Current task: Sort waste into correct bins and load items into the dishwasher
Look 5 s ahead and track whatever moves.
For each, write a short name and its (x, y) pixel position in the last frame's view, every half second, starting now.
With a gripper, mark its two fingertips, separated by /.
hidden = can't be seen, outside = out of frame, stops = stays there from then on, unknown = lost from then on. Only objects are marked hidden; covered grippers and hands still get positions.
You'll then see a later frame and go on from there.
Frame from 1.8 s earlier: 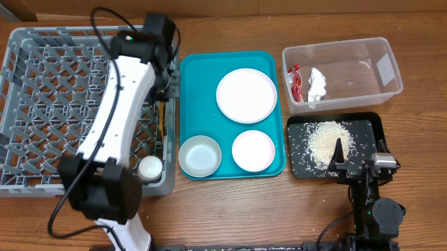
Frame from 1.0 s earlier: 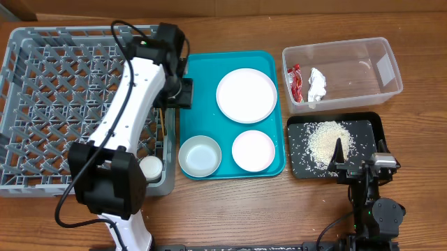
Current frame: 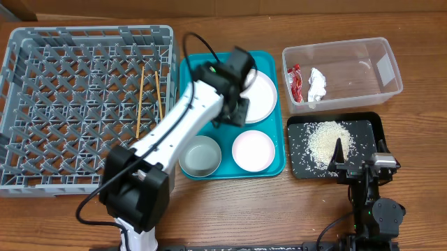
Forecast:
pink bowl: (253, 151) (253, 151) (251, 149) (241, 134) (164, 108) (121, 103) (125, 100) (135, 98) (125, 105) (123, 107) (132, 103)
robot's left gripper: (223, 119)/(238, 122) (227, 140)/(237, 143) (231, 144)/(233, 145) (218, 123)/(218, 123) (135, 99)/(135, 99) (100, 108)/(100, 108) (110, 107)/(111, 107) (129, 104)/(130, 105) (118, 106)/(118, 106) (113, 110)/(113, 110) (121, 113)/(124, 112)

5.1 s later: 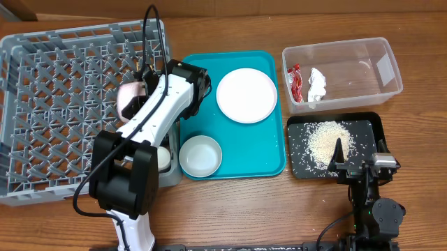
pink bowl: (134, 102) (145, 106) (150, 112) (150, 112) (150, 112) (150, 112) (150, 112) (150, 112) (150, 112) (150, 112) hidden
grey bowl: (200, 156) (200, 156) (200, 156) (200, 156) (200, 156) (200, 156) (208, 155) (218, 153) (221, 153) (211, 147) (159, 117)
robot's left gripper: (123, 115)/(128, 114) (110, 117)/(140, 117) (158, 104)/(188, 104) (212, 133)/(241, 140) (223, 162)/(234, 164) (219, 153)/(220, 153) (232, 153)/(233, 153) (200, 147)/(216, 148) (195, 157)/(201, 157) (197, 149)/(198, 149) (131, 123)/(131, 123)

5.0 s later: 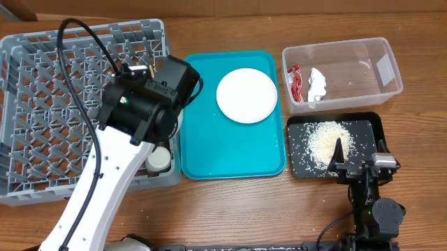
grey bowl: (159, 117) (134, 116) (109, 116) (97, 113) (104, 107) (96, 107) (108, 101) (110, 104) (108, 109) (109, 110) (118, 115)
robot's left gripper: (131, 123)/(131, 123) (70, 143)/(70, 143) (77, 130)/(77, 130) (93, 116)/(93, 116) (95, 108)/(95, 108) (88, 105)/(88, 105) (104, 89)/(104, 89) (106, 88)/(106, 89) (108, 92)/(108, 92) (106, 91)/(106, 91) (112, 88)/(122, 99)

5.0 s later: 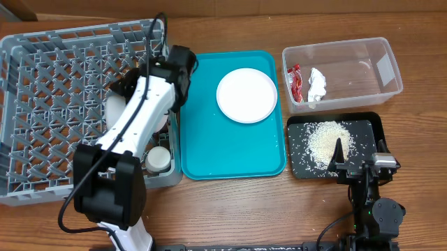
pale pink plate: (247, 96) (247, 96) (247, 96) (247, 96) (247, 96) (247, 96) (247, 96) (247, 96) (243, 108) (223, 106) (152, 92)
robot's left gripper: (112, 88)/(122, 99) (148, 74)/(178, 95) (196, 89)/(196, 89) (126, 102)/(126, 102) (117, 115)/(117, 115) (137, 111)/(138, 111) (127, 104)/(133, 101) (204, 98)/(224, 99) (216, 111)/(223, 110) (201, 117)/(201, 117) (104, 118)/(104, 118)

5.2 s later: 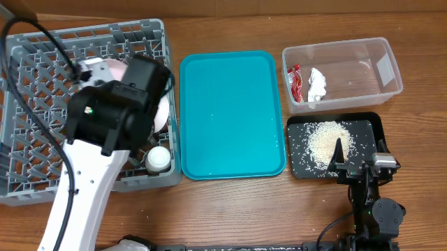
pale pink plate: (112, 93) (56, 96) (54, 102) (80, 106) (86, 116) (88, 121) stops
robot's left gripper: (81, 117)/(81, 117) (9, 140)/(9, 140) (40, 121)/(40, 121) (60, 103)/(60, 103) (70, 89)/(107, 96) (125, 90)/(177, 98) (116, 122)/(169, 132) (103, 112)/(159, 130) (131, 142)/(174, 157) (147, 140)/(184, 152) (150, 144)/(185, 156)

